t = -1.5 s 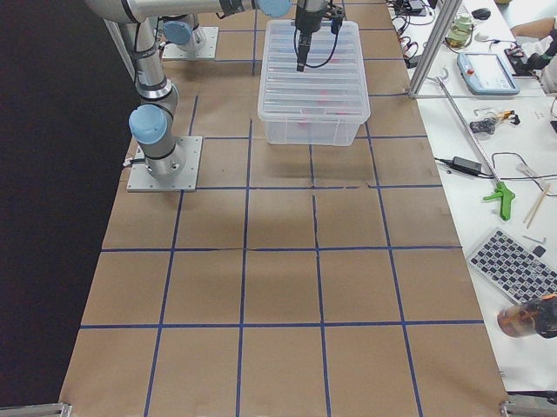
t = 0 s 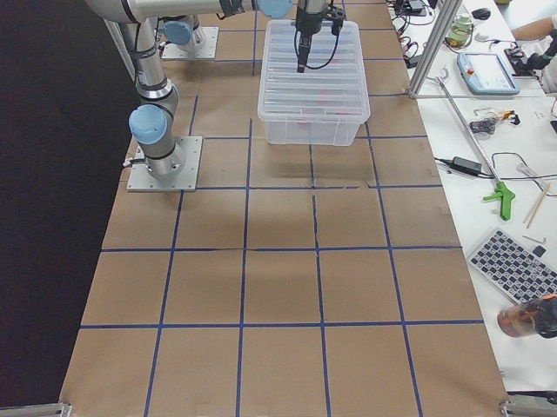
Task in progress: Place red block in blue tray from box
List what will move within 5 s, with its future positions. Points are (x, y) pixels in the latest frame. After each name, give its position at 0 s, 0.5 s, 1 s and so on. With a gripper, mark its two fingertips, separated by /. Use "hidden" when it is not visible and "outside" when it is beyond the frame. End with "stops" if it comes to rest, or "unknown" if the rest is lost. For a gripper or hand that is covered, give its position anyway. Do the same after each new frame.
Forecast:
clear plastic box lid: (313, 69) (313, 69) (313, 69) (313, 69) (313, 69) (314, 69) (314, 71) (315, 76) (315, 81) (315, 87) (315, 93)
robot's right gripper: (303, 56)/(300, 73) (305, 71)/(302, 89) (309, 90)/(306, 108) (307, 103)/(306, 122) (302, 112)/(302, 130) (299, 116)/(299, 134) (302, 121)/(303, 139) (303, 128)/(304, 147) (302, 132)/(303, 151) (301, 141)/(302, 160) (300, 147)/(301, 167)

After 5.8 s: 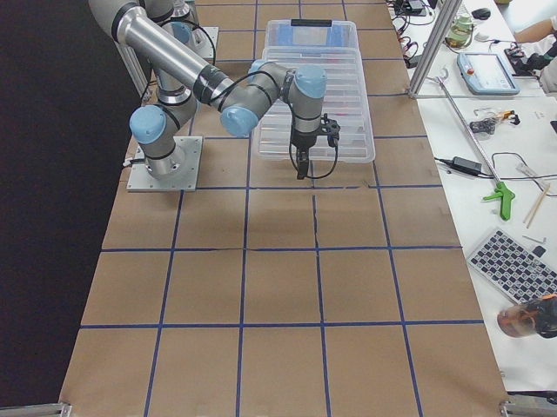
clear plastic box lid: (314, 102) (314, 106) (313, 111) stops
robot's left gripper: outside outside/(299, 4) (320, 15)/(301, 18) (319, 35)/(299, 36) (314, 50)/(295, 50) (308, 60)/(290, 60) (307, 63)/(290, 64) (308, 67)/(293, 68) (306, 66)/(299, 66) (313, 45)/(305, 45) (314, 15)/(307, 16)
robot's right gripper: (299, 158)/(300, 178) (297, 165)/(298, 186) (295, 171)/(295, 192) (295, 169)/(295, 191) (301, 146)/(302, 166) (309, 112)/(308, 130) (312, 82)/(311, 99) (313, 57)/(312, 73) (312, 50)/(312, 67) stops

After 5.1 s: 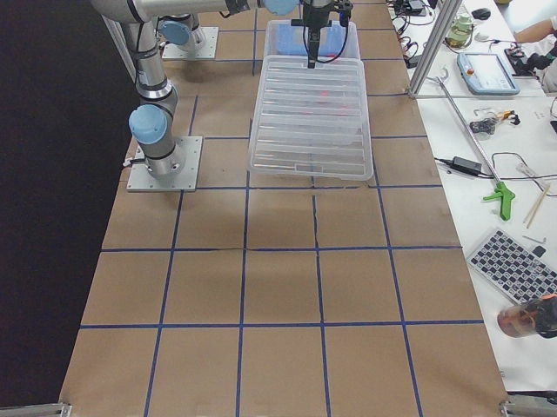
robot's left gripper: (315, 11)/(307, 12) outside (314, 8)/(307, 8) (314, 25)/(307, 25) (312, 33)/(306, 32) (317, 29)/(303, 29) (321, 10)/(303, 9) outside outside outside outside
robot's right gripper: (312, 51)/(311, 68) (313, 54)/(312, 71) (319, 77)/(316, 95) (313, 120)/(312, 139) (304, 162)/(301, 183) (293, 180)/(289, 200) (289, 183)/(284, 204) (290, 182)/(284, 203) (288, 180)/(282, 201) (290, 174)/(285, 196) (292, 167)/(288, 189)

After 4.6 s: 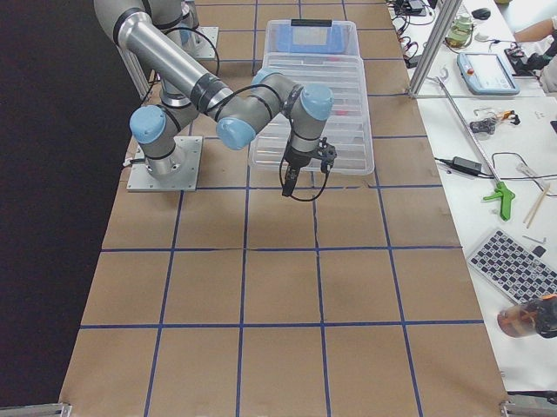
clear plastic box lid: (312, 111) (313, 106) (313, 100) (313, 94) (313, 89) (312, 85) (312, 79) (312, 74) (312, 71) stops
robot's right gripper: (290, 174)/(285, 195) (292, 167)/(288, 188) (292, 160)/(290, 181) (295, 153)/(293, 174) (294, 146)/(293, 167) (295, 141)/(294, 162) (295, 134)/(294, 154) (293, 127)/(292, 148) (293, 123)/(292, 143) (294, 121)/(293, 141) (300, 108)/(300, 128)

